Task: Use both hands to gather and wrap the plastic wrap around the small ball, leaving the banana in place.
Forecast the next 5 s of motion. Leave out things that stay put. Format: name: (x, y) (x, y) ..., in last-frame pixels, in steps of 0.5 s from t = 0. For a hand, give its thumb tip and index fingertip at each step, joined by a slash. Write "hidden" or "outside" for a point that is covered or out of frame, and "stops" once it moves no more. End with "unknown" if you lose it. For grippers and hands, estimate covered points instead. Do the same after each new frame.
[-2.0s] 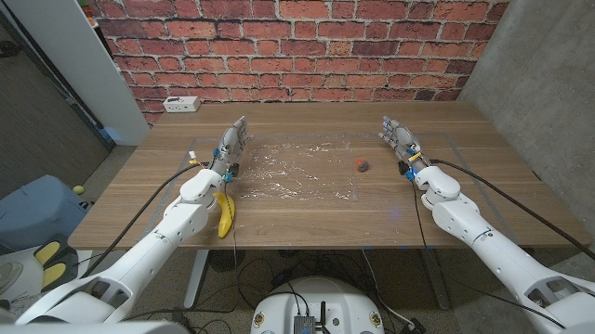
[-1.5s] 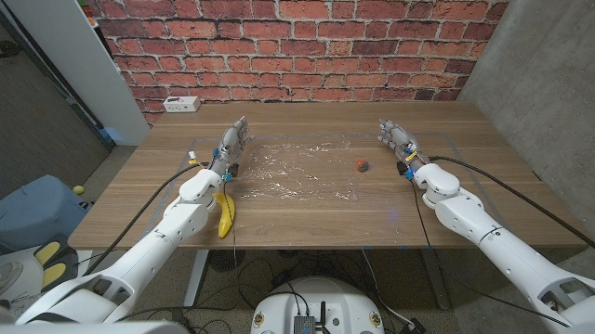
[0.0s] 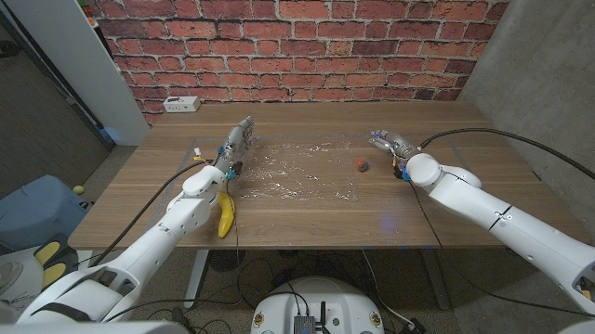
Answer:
small red and grey ball: (363, 166) (363, 166) (363, 166) (363, 166) (363, 166) (363, 165) (360, 164) (359, 164) (356, 156) (351, 146) (337, 145)
left robot hand: (245, 128)/(250, 117) (245, 128)/(250, 117) (244, 129)/(249, 118) (242, 129)/(247, 119) (240, 130)/(246, 119) (238, 131)/(244, 120) (235, 131)/(241, 120) stops
right robot hand: (370, 140)/(373, 133) (365, 146)/(368, 136) (362, 151)/(365, 140) (359, 157)/(362, 145) (356, 162)/(359, 149) (357, 167)/(359, 156) (357, 169)/(354, 161) (358, 171)/(353, 164) (355, 163)/(350, 155) (351, 153)/(345, 143) (336, 152)/(329, 143)

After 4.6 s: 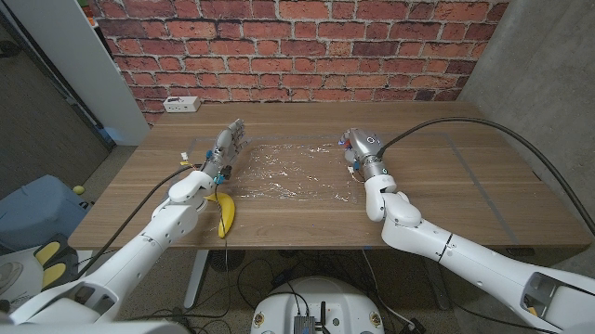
small red and grey ball: (349, 145) (333, 146) (317, 146) (306, 153) (301, 160) (301, 164) stops
left robot hand: (233, 130)/(240, 120) (231, 131)/(238, 120) (229, 132)/(236, 121) (227, 134)/(235, 121) (225, 134)/(234, 122) (225, 134)/(233, 122) (225, 133)/(233, 121) (226, 131)/(235, 120) (229, 132)/(239, 121) (236, 135)/(245, 127) (242, 143)/(253, 138)
right robot hand: (348, 152)/(341, 142) (332, 153)/(325, 144) (316, 153)/(309, 145) (305, 160)/(297, 153) (299, 166)/(292, 160) (297, 171)/(291, 162) (294, 176)/(292, 163) (294, 173)/(294, 156) (304, 160)/(305, 146) (318, 151)/(320, 139) (330, 149)/(337, 136)

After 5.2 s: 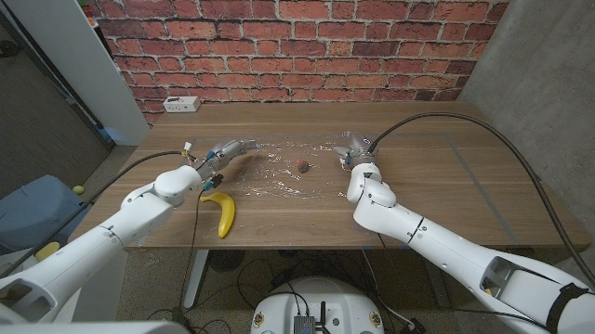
clear plastic wrap: (297, 170) (297, 170) (297, 170) (297, 170) (297, 169) (297, 169) (296, 168) (294, 167) (291, 166) (287, 165) (284, 164)
left robot hand: (244, 147)/(256, 142) (247, 149)/(258, 148) (249, 149)/(259, 151) (250, 149)/(259, 151) (250, 151)/(259, 153) (252, 154)/(257, 159) (254, 158)/(254, 166) (254, 159)/(252, 166) stops
right robot hand: (334, 148)/(343, 135) (340, 156)/(343, 147) (343, 161)/(345, 152) (345, 163)/(348, 155) (345, 162)/(347, 154) (342, 157)/(344, 149) (336, 148)/(338, 142) (329, 142)/(331, 136) (322, 137)/(323, 132) (309, 136)/(309, 131) (298, 133)/(297, 130)

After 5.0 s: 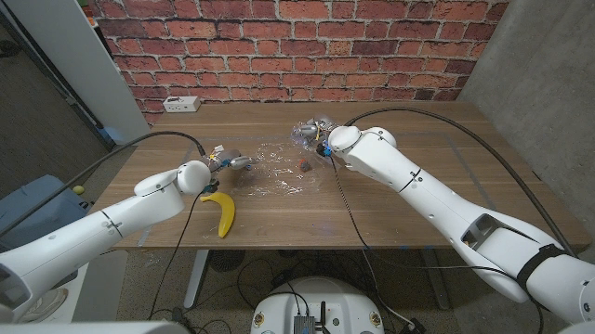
left robot hand: (252, 161)/(249, 168) (250, 161)/(248, 168) (249, 161)/(247, 168) (248, 160)/(247, 166) (244, 155)/(248, 157) (241, 150)/(249, 146) (240, 150)/(247, 145) (244, 151)/(253, 147) (249, 151)/(258, 147) (250, 152)/(259, 148) (252, 155)/(260, 149)
right robot hand: (298, 133)/(297, 130) (293, 136)/(290, 135) (287, 137)/(283, 138) (278, 138)/(272, 142) (270, 135)/(265, 140) (263, 131)/(258, 136) (265, 133)/(259, 131) (273, 139)/(268, 129) (286, 157)/(281, 141) (302, 173)/(291, 151) (306, 181)/(292, 161)

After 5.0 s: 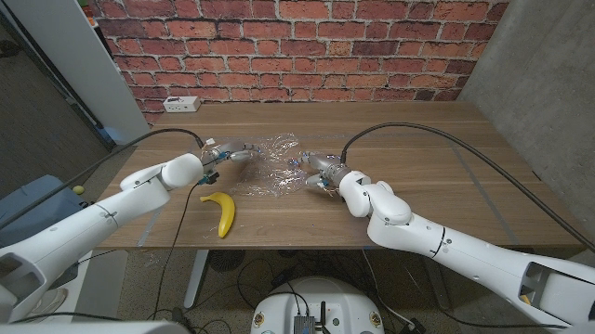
small red and grey ball: (300, 164) (300, 165) (300, 167) (297, 165) (292, 161) (291, 159) (291, 156) (290, 154) (289, 152) (287, 151) (283, 149)
clear plastic wrap: (272, 167) (273, 168) (273, 169) (273, 169) (272, 167) (275, 165) (278, 164) (277, 161) (276, 156) (273, 150) (266, 148)
left robot hand: (252, 155)/(260, 149) (253, 155)/(259, 150) (254, 155)/(258, 150) (253, 156)/(259, 151) (253, 157)/(260, 152) (255, 160)/(263, 156) (256, 161)/(262, 158) (257, 162)/(261, 161) stops
right robot hand: (306, 181)/(292, 161) (304, 181)/(294, 165) (303, 180)/(296, 168) (302, 173)/(299, 163) (303, 161)/(302, 154) (304, 153)/(301, 150) (304, 145)/(300, 142) (298, 138)/(294, 134) (289, 130)/(284, 125) (278, 127)/(273, 120) (270, 131)/(263, 126)

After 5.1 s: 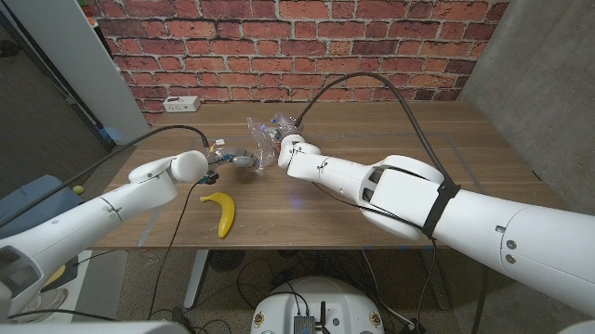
clear plastic wrap: (265, 148) (264, 154) (266, 154) (265, 155) (265, 156) (265, 158) (264, 160) (265, 161) (269, 159) stops
left robot hand: (253, 161)/(257, 162) (249, 154)/(254, 150) (245, 138)/(254, 128) (242, 132)/(249, 123) (244, 137)/(245, 131) (246, 155)/(242, 156) (246, 162)/(241, 166) (245, 163)/(241, 167) (245, 162)/(242, 166) (248, 159)/(245, 161) (252, 154)/(253, 148)
right robot hand: (269, 133)/(261, 127) (270, 142)/(276, 132) (270, 144)/(278, 132) (269, 144)/(278, 130) (270, 143)/(279, 126) (272, 139)/(282, 120) (270, 134)/(276, 121) (270, 142)/(269, 127) (276, 153)/(274, 146) stops

